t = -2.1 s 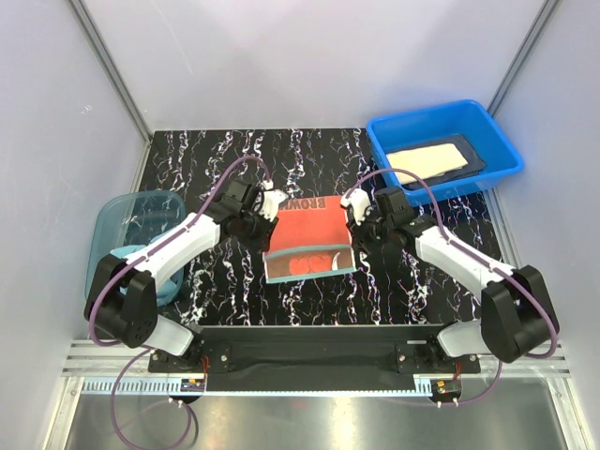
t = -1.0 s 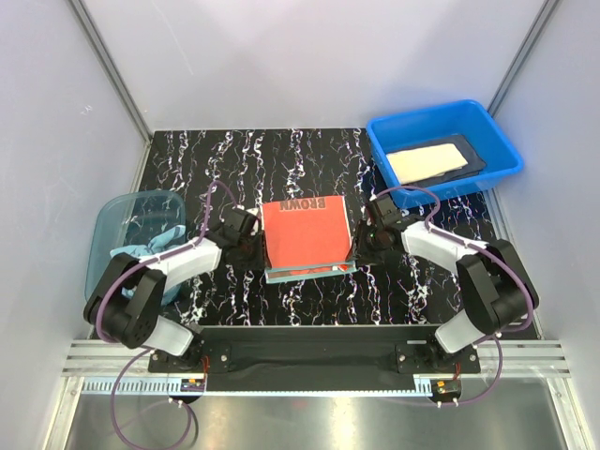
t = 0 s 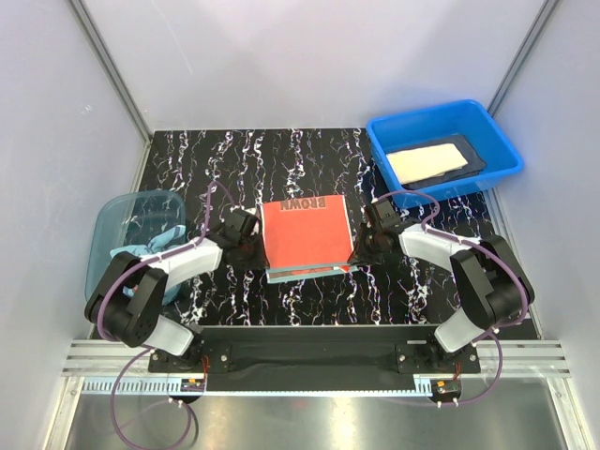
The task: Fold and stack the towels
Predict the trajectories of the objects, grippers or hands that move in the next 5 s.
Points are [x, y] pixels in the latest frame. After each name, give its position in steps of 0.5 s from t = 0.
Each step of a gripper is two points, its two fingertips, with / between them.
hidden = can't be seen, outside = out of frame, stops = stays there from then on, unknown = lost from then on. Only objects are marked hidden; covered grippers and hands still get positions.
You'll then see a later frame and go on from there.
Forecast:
robot's left gripper: [264, 266]/[268, 265] [265, 267]/[265, 267] [265, 260]/[265, 260] [266, 252]/[266, 252] [269, 279]/[269, 279] [263, 279]/[267, 279] [255, 249]/[262, 248] [260, 212]/[268, 213] [261, 205]/[269, 208] [258, 212]/[264, 215] [262, 209]/[262, 209]
robot's right gripper: [351, 261]/[351, 262] [349, 261]/[350, 262] [351, 255]/[351, 255] [352, 242]/[352, 242] [357, 272]/[357, 272] [354, 266]/[361, 268] [349, 271]/[350, 272] [334, 209]/[341, 208] [338, 203]/[346, 197] [339, 211]/[344, 206] [341, 206]/[341, 206]

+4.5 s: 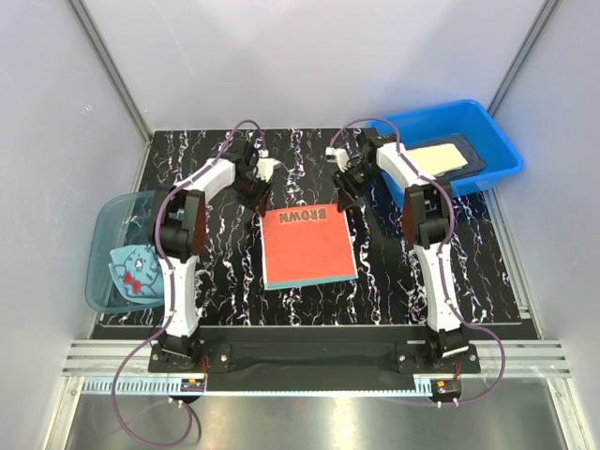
orange bear towel: [308, 247] [307, 243] [305, 239] [303, 230] [303, 240] [302, 244] stops
robot's left gripper: [259, 212]/[264, 215] [262, 209]/[262, 209] [259, 203]/[259, 203] [261, 203]/[261, 203] [257, 217]/[257, 217] [258, 234]/[258, 234] [257, 252]/[258, 253] [259, 243]/[265, 245] [254, 249]/[261, 250] [263, 232]/[270, 232] [254, 227]/[262, 227]
robot's right gripper: [339, 211]/[344, 206] [341, 206]/[341, 206] [342, 200]/[342, 200] [349, 200]/[349, 200] [347, 228]/[347, 228] [347, 244]/[347, 244] [347, 252]/[347, 252] [341, 250]/[345, 246] [340, 248]/[342, 247] [339, 233]/[342, 232] [334, 228]/[347, 227]

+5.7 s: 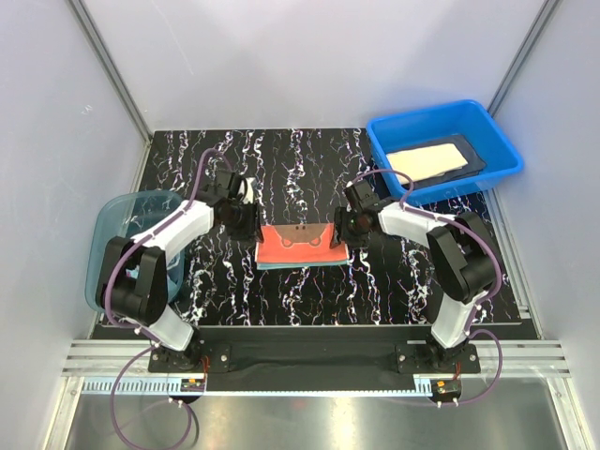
orange bear towel: [302, 247] [300, 247] [334, 214] [384, 172] [414, 148] [420, 153] [425, 157] stops
blue tiger towel: [149, 268] [149, 268] [149, 268] [149, 268] [149, 268] [149, 268] [149, 268] [150, 258] [155, 223] [195, 197] [273, 270]
robot's left gripper: [254, 240]/[262, 239] [241, 209]/[251, 209] [233, 213]/[244, 214] [241, 218]/[251, 218] [245, 218]/[255, 219] [246, 215]/[257, 216] [207, 188]/[228, 187] [133, 234]/[154, 223] [165, 254]/[165, 254] [191, 126]/[191, 126] [279, 271]/[287, 271]
robot's right gripper: [332, 246]/[345, 248] [336, 250]/[336, 250] [355, 203]/[355, 203] [415, 151]/[415, 151] [449, 136]/[449, 136] [454, 150]/[454, 150] [436, 141]/[463, 138] [353, 147]/[379, 146] [348, 162]/[371, 162] [348, 145]/[370, 149] [351, 183]/[376, 188]

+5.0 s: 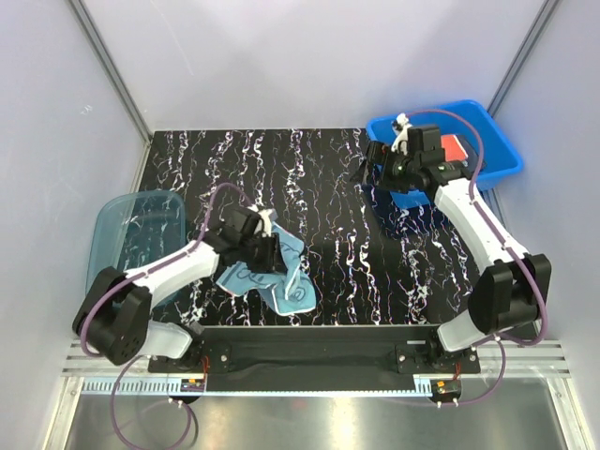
blue tiger towel: [273, 270] [274, 270] [274, 270] [274, 270] [277, 269] [284, 268] [292, 265] [293, 266] [294, 262] [300, 189] [311, 176]
robot's left gripper: [279, 270]/[286, 270] [230, 250]/[246, 246] [221, 274]/[235, 269] [223, 276]/[237, 270] [226, 271]/[240, 266] [235, 237]/[251, 233] [238, 248]/[251, 245] [247, 241]/[253, 240] [255, 232]/[255, 232] [252, 118]/[252, 118] [252, 150]/[252, 150]
robot's right gripper: [352, 180]/[376, 185] [292, 211]/[307, 207] [270, 221]/[281, 214] [270, 229]/[277, 221] [273, 225]/[276, 222] [318, 224]/[318, 224] [326, 225]/[326, 225] [327, 226]/[327, 226] [330, 217]/[330, 217] [345, 103]/[345, 103] [369, 152]/[369, 152]

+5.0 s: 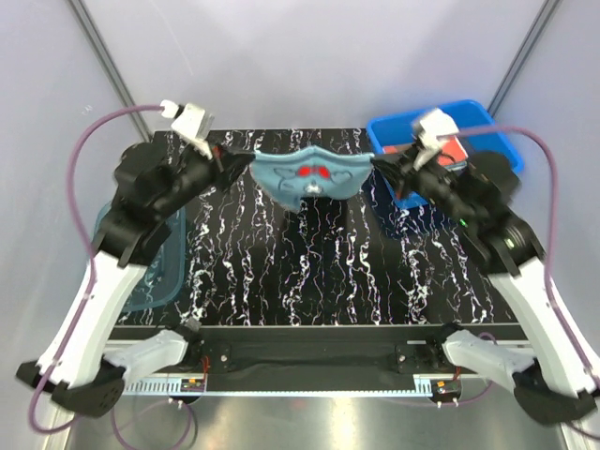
blue tiger towel: [311, 175] [319, 230] [312, 228] [312, 224] [313, 234] [314, 247] [315, 252] [316, 254] [317, 254] [316, 250] [311, 242]
robot's left gripper: [253, 152]/[253, 152] [264, 135]/[264, 135] [263, 148]/[263, 148] [268, 157]/[268, 157] [264, 178]/[264, 178] [266, 220]/[266, 220] [268, 260]/[268, 260] [274, 275]/[282, 276] [262, 256]/[271, 254] [266, 221]/[273, 219] [251, 221]/[260, 219]
robot's right gripper: [373, 156]/[373, 156] [384, 138]/[384, 138] [350, 145]/[350, 145] [349, 150]/[349, 150] [357, 172]/[357, 172] [358, 216]/[358, 216] [359, 252]/[359, 252] [364, 265]/[372, 266] [358, 254]/[366, 256] [351, 245]/[355, 247] [353, 238]/[359, 240]

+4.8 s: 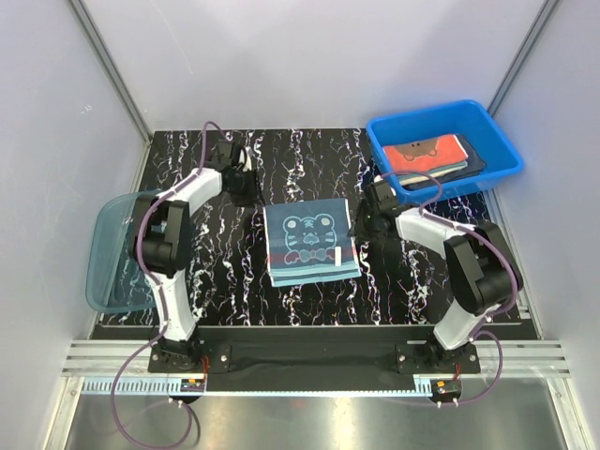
robot's left gripper: [256, 206]/[265, 204] [263, 271]/[271, 270] [268, 270]/[274, 269] [270, 270]/[270, 270] [271, 263]/[271, 263] [272, 264]/[272, 264] [273, 262]/[273, 262] [274, 263]/[274, 263] [274, 264]/[274, 264] [273, 263]/[273, 263] [273, 255]/[273, 255]
robot's right gripper: [350, 234]/[357, 237] [356, 254]/[361, 256] [355, 261]/[358, 262] [357, 262]/[357, 262] [357, 261]/[357, 261] [358, 258]/[359, 258] [356, 259]/[359, 260] [356, 261]/[356, 261] [357, 261]/[357, 261] [357, 252]/[357, 252] [357, 247]/[357, 247]

